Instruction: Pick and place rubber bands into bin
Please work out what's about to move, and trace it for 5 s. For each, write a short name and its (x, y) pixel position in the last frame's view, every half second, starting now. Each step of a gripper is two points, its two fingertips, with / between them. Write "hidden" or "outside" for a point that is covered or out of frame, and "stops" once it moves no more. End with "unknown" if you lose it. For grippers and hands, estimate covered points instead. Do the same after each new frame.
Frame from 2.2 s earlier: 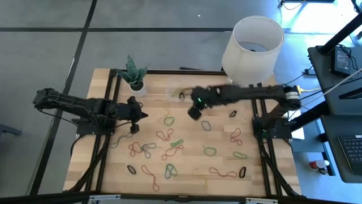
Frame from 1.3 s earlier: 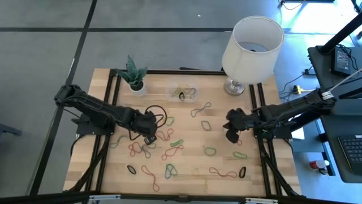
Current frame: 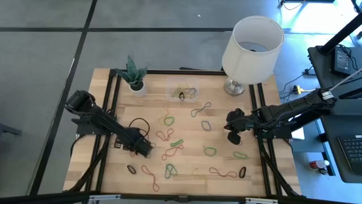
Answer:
red rubber band: (135, 149) hidden hidden hidden hidden hidden hidden hidden hidden hidden (176, 87)
robot's left gripper: (132, 148)/(136, 149) (135, 147)/(136, 147) (147, 136)/(147, 136) (170, 98)/(170, 98) (178, 83)/(178, 84) (174, 84)/(175, 85) (177, 82)/(178, 83) (186, 102)/(186, 102) (179, 132)/(179, 132) (168, 137)/(168, 137) (153, 132)/(153, 132)
robot's right gripper: (224, 129)/(224, 128) (224, 129)/(224, 128) (224, 127)/(224, 127) (221, 127)/(221, 127) (220, 126)/(220, 126) (220, 124)/(220, 124) (220, 123)/(220, 123) (220, 123)/(220, 123) (220, 123)/(220, 123) (215, 126)/(215, 126) (206, 122)/(208, 120)

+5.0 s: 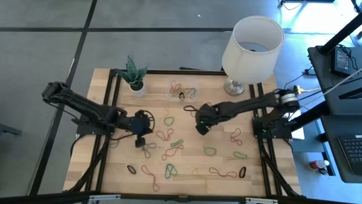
gray-blue rubber band: (206, 126) hidden hidden hidden hidden hidden hidden (189, 91) stops
robot's left gripper: (153, 132)/(153, 132) (149, 130)/(149, 130) (147, 125)/(147, 125) (147, 120)/(147, 120) (146, 118)/(146, 118) (146, 119)/(146, 119) (146, 121)/(146, 121) (148, 130)/(148, 130) (154, 149)/(154, 150) (150, 171)/(148, 175) (153, 172)/(151, 176)
robot's right gripper: (206, 122)/(208, 120) (208, 125)/(210, 124) (200, 115)/(200, 115) (182, 84)/(182, 84) (176, 89)/(176, 89) (175, 91)/(178, 88) (177, 97)/(178, 96) (199, 119)/(199, 119) (220, 137)/(220, 136) (224, 143)/(225, 142) (225, 143)/(225, 143)

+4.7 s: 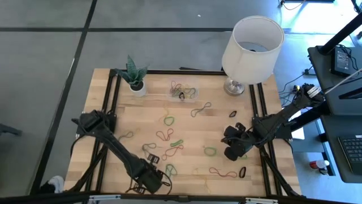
long red rubber band: hidden hidden hidden (180, 114) (184, 92) stops
robot's left gripper: (152, 173)/(150, 177) (152, 174)/(152, 174) (162, 161)/(162, 161) (180, 109)/(180, 109) (188, 82)/(188, 82) (186, 85)/(187, 86) (185, 84)/(186, 87) (177, 99)/(177, 99) (158, 119)/(158, 119) (149, 125)/(149, 125) (146, 119)/(146, 119)
robot's right gripper: (225, 143)/(225, 142) (225, 143)/(225, 143) (224, 142)/(224, 141) (221, 140)/(221, 140) (215, 132)/(215, 132) (213, 126)/(213, 126) (212, 126)/(213, 126) (213, 132)/(213, 132) (212, 136)/(212, 136) (212, 139)/(213, 138) (212, 144)/(213, 142)

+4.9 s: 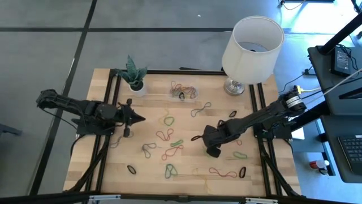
robot's right gripper: (213, 142)/(214, 140) (210, 149)/(211, 146) (210, 150)/(211, 147) (210, 150)/(211, 147) (210, 149)/(210, 149) (210, 149)/(210, 149) (203, 145)/(203, 145) (201, 136)/(201, 136) (214, 150)/(214, 149) stops

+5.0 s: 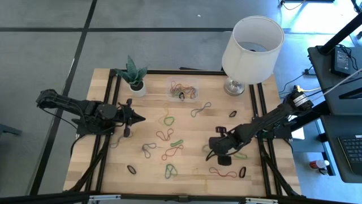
robot's right gripper: (215, 150)/(215, 148) (210, 149)/(210, 148) (210, 149)/(210, 148) (210, 149)/(210, 148) (207, 146)/(207, 145) (208, 148)/(207, 144) (207, 146)/(207, 145) (182, 120)/(182, 120) (182, 83)/(183, 83) (184, 86)/(187, 84) (184, 91)/(186, 89)

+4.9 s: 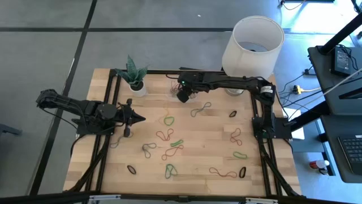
yellow rubber band: (132, 134) (132, 134) (132, 134) (132, 134) (132, 134) (132, 134) (135, 135) hidden hidden (178, 92) (178, 91)
robot's left gripper: (146, 119)/(146, 119) (147, 118)/(147, 118) (159, 116)/(159, 116) (151, 119)/(151, 120) (134, 124)/(138, 128) (134, 128)/(137, 132) (143, 132)/(143, 132) (152, 125)/(152, 125) (171, 108)/(171, 108) (175, 84)/(175, 84) (175, 75)/(175, 75)
robot's right gripper: (185, 90)/(188, 87) (196, 107)/(196, 107) (214, 126)/(214, 126) (219, 128)/(219, 127) (218, 128)/(218, 128) (216, 128)/(216, 128) (216, 128)/(216, 128) (216, 128)/(216, 128) (215, 128)/(215, 128) (214, 124)/(214, 124) (214, 115)/(214, 115)

